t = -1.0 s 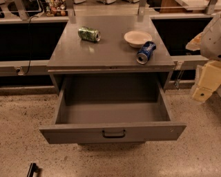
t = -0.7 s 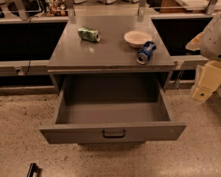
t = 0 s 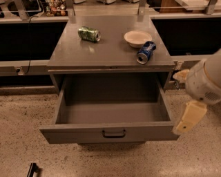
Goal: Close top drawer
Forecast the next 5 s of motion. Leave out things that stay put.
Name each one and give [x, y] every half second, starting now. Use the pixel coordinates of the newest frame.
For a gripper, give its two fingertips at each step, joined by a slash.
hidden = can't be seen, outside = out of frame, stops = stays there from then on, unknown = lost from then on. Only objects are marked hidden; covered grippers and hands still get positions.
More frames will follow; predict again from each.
gray top drawer: [113, 109] [113, 109] [113, 109] [113, 109] [113, 109] [113, 109] [113, 108] [113, 107] [113, 103] [112, 99] [112, 95]
robot gripper: [174, 77]/[176, 132] [161, 105]/[162, 139] [154, 125]/[154, 132] [150, 131]/[150, 134] [143, 138]/[143, 141] [138, 142]/[138, 145] [135, 139]/[135, 142] [132, 135]/[132, 137] [131, 127]/[131, 130] [130, 119]/[130, 122] [131, 111]/[131, 113]

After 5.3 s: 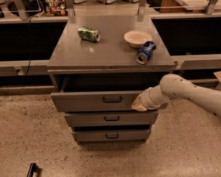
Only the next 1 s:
robot gripper: [132, 105]/[132, 108] [132, 100]/[132, 102] [132, 96]/[132, 98]

